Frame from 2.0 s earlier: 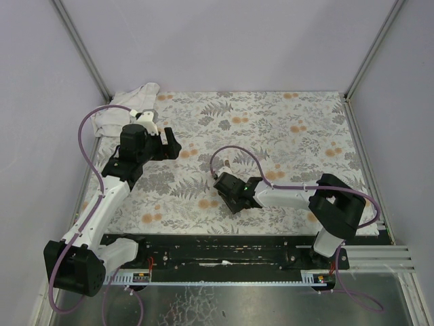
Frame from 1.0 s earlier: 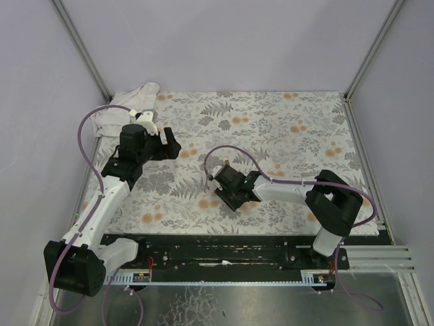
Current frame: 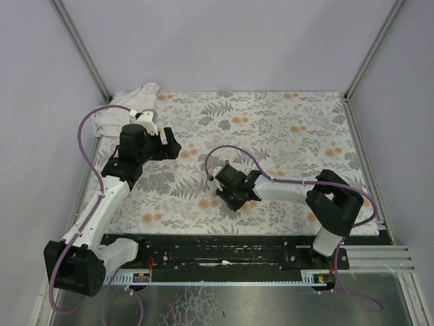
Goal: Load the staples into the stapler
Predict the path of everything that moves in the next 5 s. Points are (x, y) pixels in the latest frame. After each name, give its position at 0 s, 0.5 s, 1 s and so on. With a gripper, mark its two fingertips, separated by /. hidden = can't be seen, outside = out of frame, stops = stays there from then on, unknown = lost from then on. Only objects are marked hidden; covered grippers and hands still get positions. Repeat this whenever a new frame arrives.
robot's right gripper: (231, 208)/(233, 205) (236, 204)/(237, 203) (260, 195)/(261, 195) (264, 199)/(264, 199) (261, 203)/(263, 200) (250, 208)/(257, 202) (254, 204)/(266, 198) (257, 202)/(265, 198) stops

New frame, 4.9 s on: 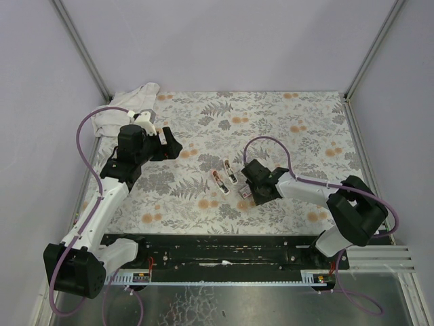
robot's right gripper: (258, 202)/(263, 200) (259, 203)/(264, 201) (259, 203)/(262, 202) (256, 203)/(259, 202) (236, 194)/(238, 192) (226, 189)/(228, 187) (224, 187)/(226, 185) stops

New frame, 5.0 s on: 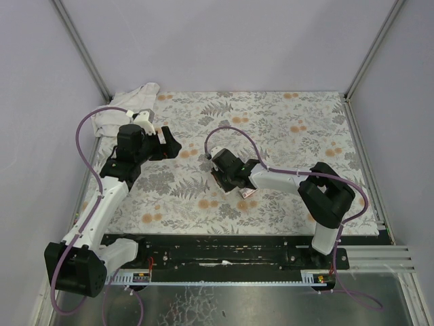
robot's right gripper: (224, 186)/(225, 184) (224, 186)/(225, 184) (222, 184)/(224, 183) (223, 185)/(224, 183) (222, 185)/(224, 184) (222, 186)/(225, 184) (220, 185)/(226, 180) (222, 182)/(224, 181) (224, 185)/(225, 183) (226, 181)/(232, 176) (264, 185)/(275, 182)

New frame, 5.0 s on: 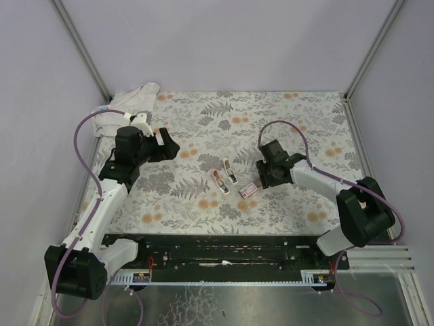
robot's left gripper: (159, 148)/(178, 146) (159, 148)/(178, 146) (159, 148)/(179, 146) (159, 148)/(178, 146) (159, 148)/(178, 146) (159, 148)/(178, 146) (158, 148)/(178, 146) (160, 148)/(179, 146) (189, 147)/(203, 155) (217, 171)/(223, 191) (227, 175)/(234, 196)
robot's right gripper: (264, 185)/(275, 182) (259, 179)/(268, 176) (258, 178)/(263, 176) (258, 176)/(264, 174) (258, 176)/(263, 175) (258, 180)/(263, 178) (258, 179)/(261, 178) (250, 172)/(252, 171) (233, 181)/(235, 181) (229, 177)/(229, 178) (230, 180)/(230, 181)

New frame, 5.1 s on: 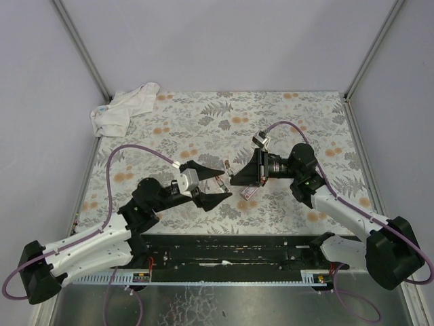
robot's left gripper: (226, 174)/(233, 192) (229, 177)/(233, 187) (230, 179)/(233, 186) (231, 181)/(233, 186) (232, 183)/(233, 185) (232, 183)/(233, 186) (224, 192)/(225, 194) (228, 207)/(229, 209) (232, 215)/(233, 217) (232, 213)/(235, 223) (233, 186)/(240, 203)
robot's right gripper: (230, 181)/(230, 182) (230, 181)/(230, 182) (230, 183)/(229, 184) (229, 183)/(229, 184) (229, 183)/(229, 184) (229, 181)/(229, 184) (238, 183)/(245, 184) (257, 180)/(269, 177) (261, 180)/(274, 176) stops

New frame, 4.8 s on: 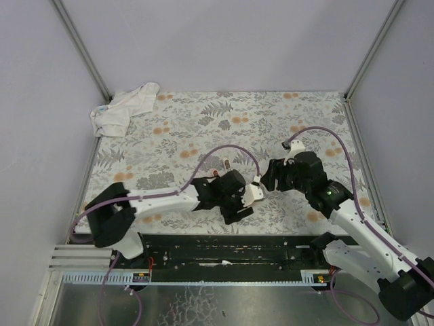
robot's left gripper: (235, 205)/(239, 219) (183, 138)/(201, 146) (157, 138)/(180, 139) (153, 138)/(177, 137) stops
robot's right gripper: (261, 179)/(275, 176) (248, 205)/(261, 201) (238, 212)/(250, 208) (229, 216)/(238, 213) (231, 217)/(237, 214) (233, 216)/(236, 215) (232, 217)/(236, 215) (234, 216)/(236, 215) (241, 186)/(243, 185) (233, 177)/(236, 176) (233, 175)/(235, 173)

